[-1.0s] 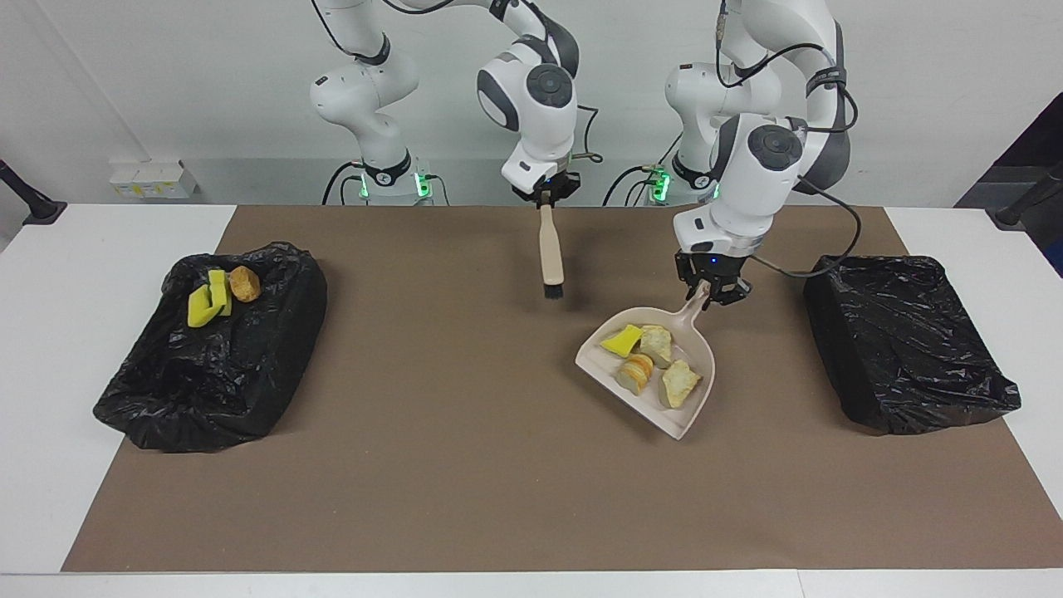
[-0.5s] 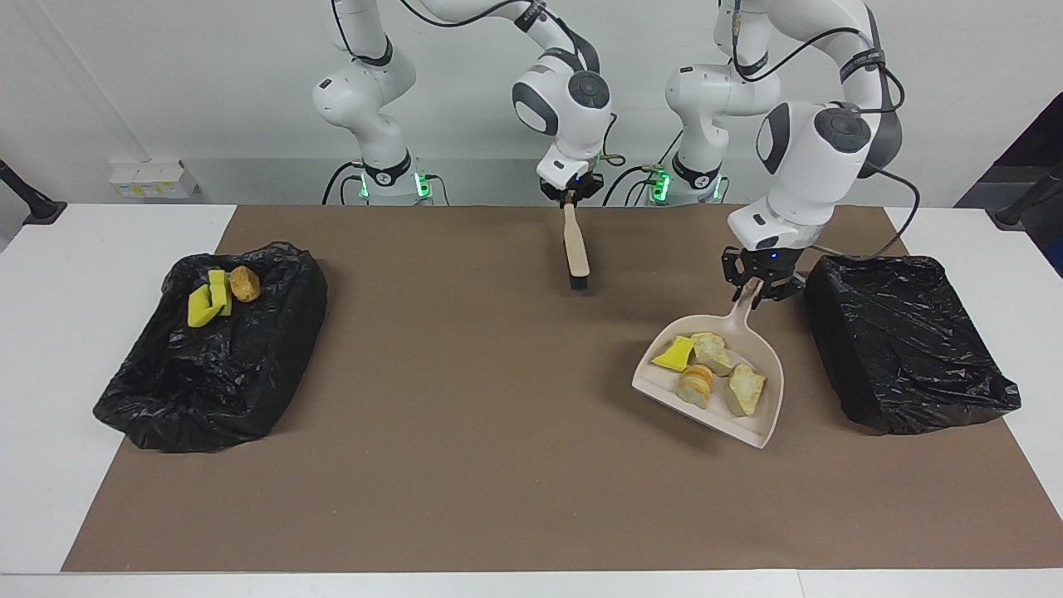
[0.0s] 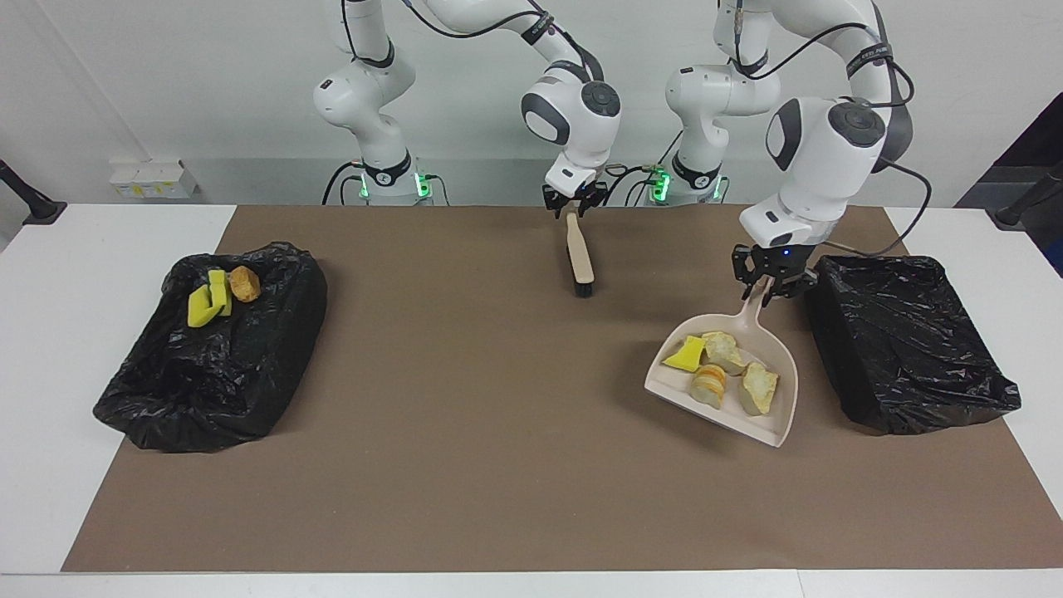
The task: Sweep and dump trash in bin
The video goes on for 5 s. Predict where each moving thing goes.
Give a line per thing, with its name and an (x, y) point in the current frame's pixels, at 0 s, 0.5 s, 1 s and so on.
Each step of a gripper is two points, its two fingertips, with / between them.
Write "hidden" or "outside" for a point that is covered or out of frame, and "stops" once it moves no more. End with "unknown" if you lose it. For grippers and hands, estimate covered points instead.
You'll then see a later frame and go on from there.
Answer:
beige dustpan: (726, 372) (829, 356) (898, 321) (923, 294) (927, 274) (946, 266) (966, 269) (949, 288) (851, 328) (730, 352) (625, 372)
yellow sponge wedge: (684, 354) (777, 348) (848, 311) (873, 288) (868, 282) (866, 285) (864, 295) (857, 302) hidden (857, 302) (857, 302)
pale bread chunk: (723, 350) (814, 340) (885, 303) (911, 278) (898, 267) (893, 270) (893, 288) (884, 306) hidden (884, 306) (884, 306)
round bread piece with striped crust: (708, 384) (809, 376) (876, 338) (901, 313) (895, 301) (894, 302) (892, 318) (884, 332) hidden (884, 332) (884, 332)
crusty bread wedge: (757, 387) (859, 373) (928, 336) (954, 310) (940, 296) (935, 318) (938, 353) (937, 354) hidden (937, 354) (937, 354)
robot's left gripper: (748, 297)/(765, 303) (824, 281)/(841, 285) (901, 247)/(919, 251) (938, 220)/(957, 224) (955, 197)/(974, 201) (977, 182)/(997, 187) (1017, 182)/(1039, 187) (979, 201)/(1003, 206) (856, 243)/(876, 246) (707, 281)/(725, 281) (592, 308)/(608, 309)
robot's right gripper: (559, 217)/(579, 215) (554, 215)/(595, 213) (514, 211)/(561, 208) (444, 229)/(496, 222) (343, 233)/(401, 224) (270, 232)/(331, 231) (242, 230)/(302, 231) (244, 228)/(305, 229) (251, 217)/(311, 218) stops

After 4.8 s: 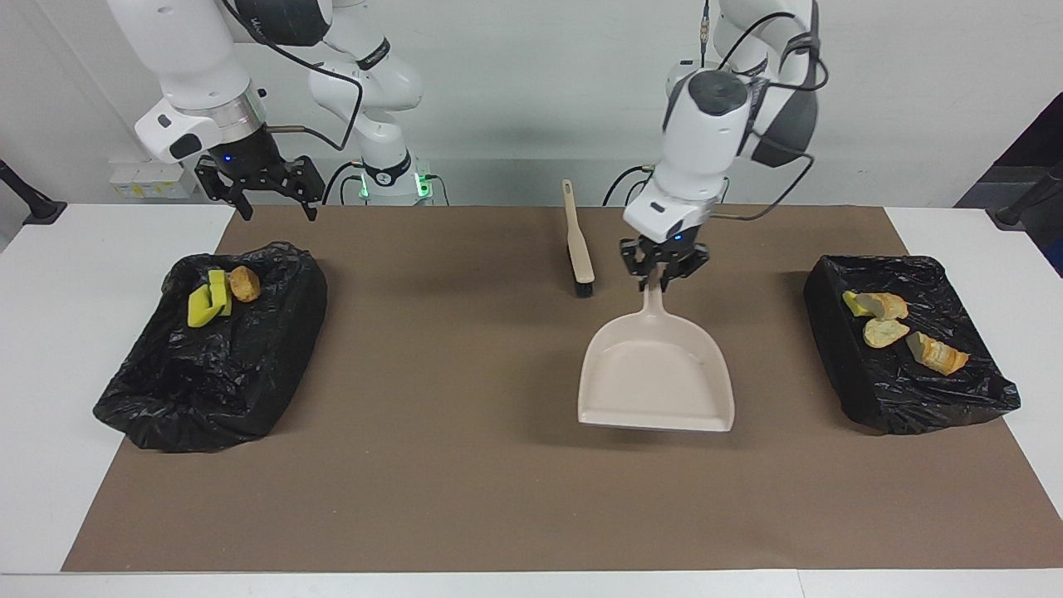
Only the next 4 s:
beige dustpan: (656, 364) (572, 386) (548, 386) stops
robot's left gripper: (641, 290)/(658, 291) (555, 321)/(571, 322) (544, 325)/(559, 326) (550, 327)/(595, 327) (654, 320)/(700, 313) (765, 296)/(815, 292) (820, 252)/(876, 251) (824, 201)/(886, 201) (840, 186)/(900, 187)

